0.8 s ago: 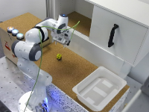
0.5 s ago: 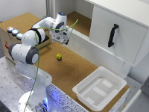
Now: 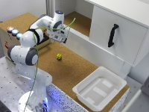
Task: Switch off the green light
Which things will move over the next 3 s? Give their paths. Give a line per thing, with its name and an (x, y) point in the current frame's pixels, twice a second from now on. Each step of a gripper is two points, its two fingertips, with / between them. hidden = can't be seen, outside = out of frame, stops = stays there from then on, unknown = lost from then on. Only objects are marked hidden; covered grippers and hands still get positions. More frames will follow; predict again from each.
gripper: (61, 41)/(54, 38) (53, 35)/(45, 34) (42, 28)/(34, 29) (33, 26)/(26, 28) (27, 24)/(19, 26) (21, 24)/(14, 26) (19, 27)/(17, 27)

